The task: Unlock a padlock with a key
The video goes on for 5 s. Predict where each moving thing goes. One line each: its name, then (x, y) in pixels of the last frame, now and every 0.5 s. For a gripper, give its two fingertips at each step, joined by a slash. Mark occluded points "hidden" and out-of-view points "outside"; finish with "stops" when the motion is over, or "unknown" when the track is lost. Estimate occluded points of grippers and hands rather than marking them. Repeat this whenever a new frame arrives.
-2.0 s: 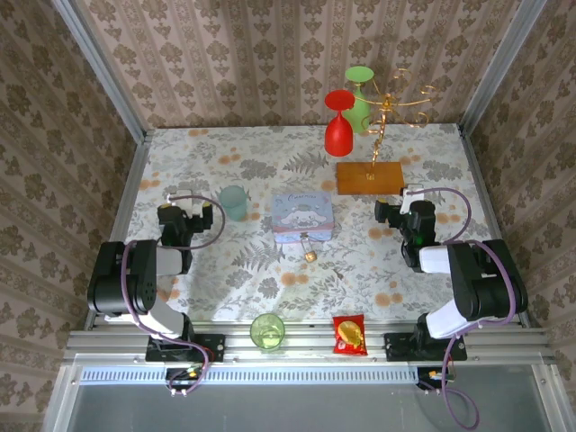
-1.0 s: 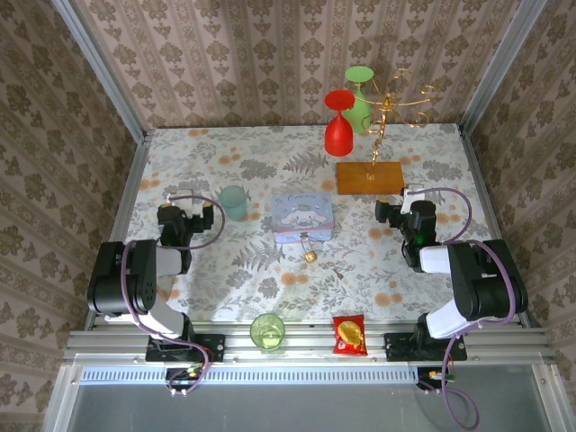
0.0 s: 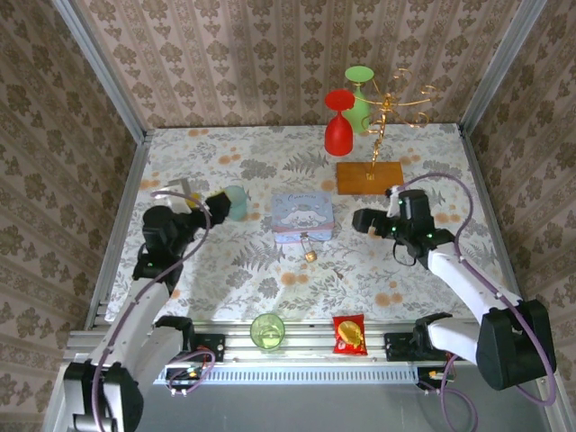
small metal key: (338, 274) (338, 274) (338, 274) hidden hidden hidden hidden hidden (325, 250) stops
robot's left gripper: (200, 192)/(225, 189) (255, 223)/(279, 226) (256, 232)/(281, 234) (253, 234)/(278, 236) (255, 234)/(280, 233) (278, 238)/(297, 236) (297, 240)/(306, 228) (314, 243)/(318, 228) (318, 239)/(320, 230) (322, 242)/(323, 238) (323, 236)/(323, 236)
robot's right gripper: (358, 214)/(386, 218) (341, 260)/(357, 259) (337, 274)/(348, 272) (336, 273)/(343, 271) (333, 269)/(334, 269) (333, 255)/(334, 255) (325, 232)/(325, 232) (320, 235)/(320, 235) (325, 241)/(326, 241) (326, 244)/(326, 244) (330, 245)/(331, 245)

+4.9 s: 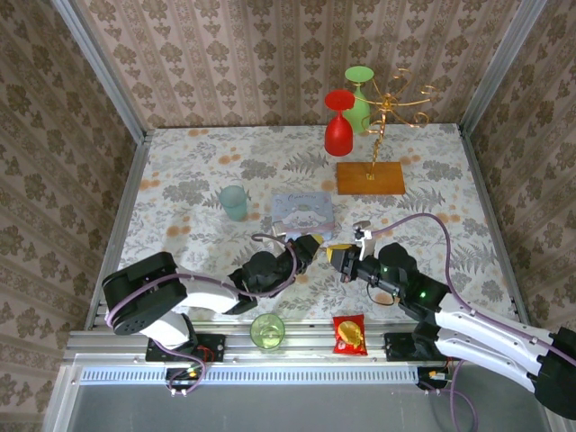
small metal key: (327, 251) (326, 246) (330, 229) (328, 229) (327, 229) (326, 229) (326, 229) (328, 232) (334, 240) (343, 248) (348, 252)
robot's left gripper: (322, 237)/(322, 236) (328, 226)/(328, 226) (329, 217)/(329, 217) (329, 214)/(329, 214) (329, 214)/(329, 214) (329, 214)/(329, 214) (329, 214)/(329, 214) (327, 214)/(328, 215) (293, 211)/(314, 214) (296, 247)/(315, 248) (302, 249)/(319, 249)
robot's right gripper: (329, 245)/(330, 245) (328, 245)/(347, 235) (336, 233)/(336, 221) (327, 241)/(326, 233) (328, 231)/(327, 227) (330, 228)/(332, 221) (328, 225)/(328, 222) (329, 225)/(329, 225) (339, 235)/(339, 234) (349, 245)/(349, 245) (353, 249)/(354, 249)

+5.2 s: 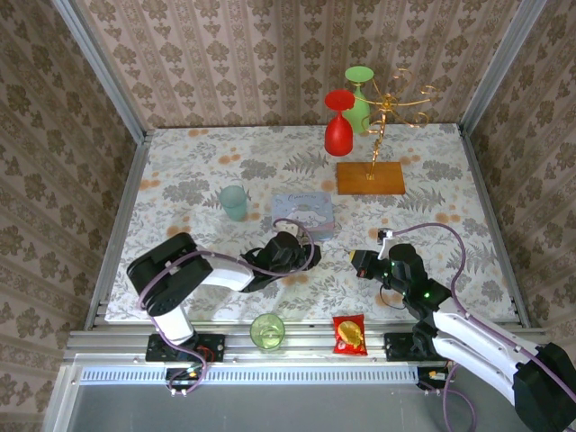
small metal key: (348, 252) (348, 252) (339, 263) (321, 258) (319, 254) (321, 251) (321, 251) (321, 251) (321, 249) (322, 244) (321, 244)
brass padlock: hidden hidden (309, 250) (307, 247) (307, 245) (307, 243) (307, 243) (308, 243) (308, 242) (311, 236) (316, 227)
robot's left gripper: (308, 249)/(321, 248) (310, 249)/(316, 248) (311, 248)/(314, 247) (309, 243)/(310, 243) (307, 242)/(308, 241) (308, 241)/(308, 240) (307, 240)/(308, 239) (308, 240)/(308, 239) (309, 239)/(309, 238) (312, 232)/(312, 231) (321, 226)/(322, 225)
robot's right gripper: (353, 249)/(354, 249) (353, 250)/(354, 250) (343, 258)/(343, 259) (325, 254)/(325, 254) (325, 250)/(325, 250) (324, 246)/(324, 246) (324, 248)/(324, 248) (324, 247)/(324, 247) (324, 243)/(324, 243) (328, 237)/(328, 237) (326, 237)/(326, 237)

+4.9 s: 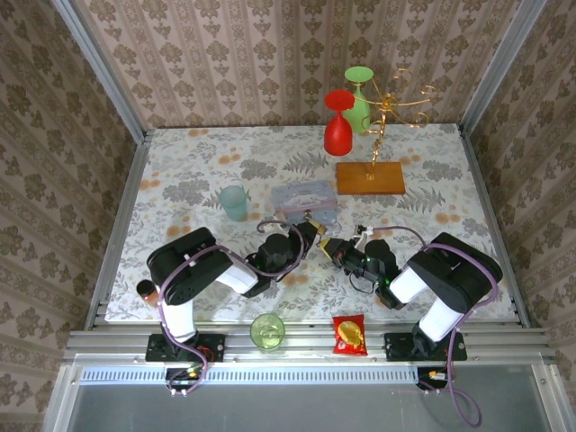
small metal key: (320, 243) (328, 249) (325, 259) (324, 260) (323, 258) (322, 256) (321, 256) (324, 254) (329, 252) (330, 258) (333, 260)
brass padlock: (317, 225) (314, 236) (313, 243) stops
robot's left gripper: (319, 224)/(319, 223) (316, 234)/(316, 233) (314, 241)/(315, 240) stops
robot's right gripper: (323, 239)/(323, 239) (331, 246)/(331, 247) (326, 261)/(326, 261) (327, 260)/(327, 260) (325, 255)/(325, 255) (324, 255)/(324, 255) (324, 254)/(325, 254) (325, 254)/(325, 254) (332, 247)/(332, 247) (333, 255)/(333, 255) (338, 255)/(338, 255)

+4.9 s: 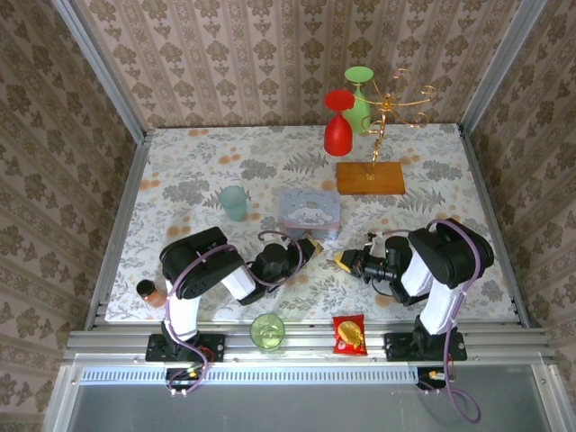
small metal key: (332, 261) (335, 255) (337, 248) (339, 242) (340, 243) (341, 244) stops
brass padlock: (315, 246) (318, 243) (321, 240) (324, 237) (326, 236) (328, 236) stops
robot's left gripper: (316, 242)/(317, 241) (321, 235)/(321, 234) (324, 235)/(324, 234) (326, 235)/(326, 234) (327, 235)/(327, 233) stops
robot's right gripper: (337, 255)/(337, 255) (342, 244)/(342, 244) (342, 242)/(342, 242) (344, 237)/(344, 237) (345, 240)/(346, 240) (345, 241)/(345, 241) (349, 237)/(349, 237) stops

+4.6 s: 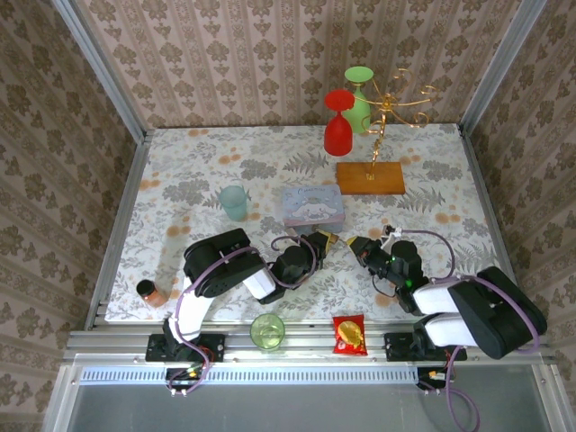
small metal key: (345, 241) (345, 242) (345, 242) (344, 241) (346, 239) (343, 240) (341, 241) (338, 243) (332, 247) (329, 249) (325, 249)
robot's right gripper: (350, 237)/(350, 238) (350, 241)/(350, 241) (350, 238)/(350, 239) (348, 237)/(348, 238) (349, 234)/(349, 235) (343, 232)/(343, 232) (341, 234)/(342, 234) (336, 238)/(342, 240) (334, 240)/(344, 240) (325, 247)/(334, 243) (324, 246)/(332, 242)

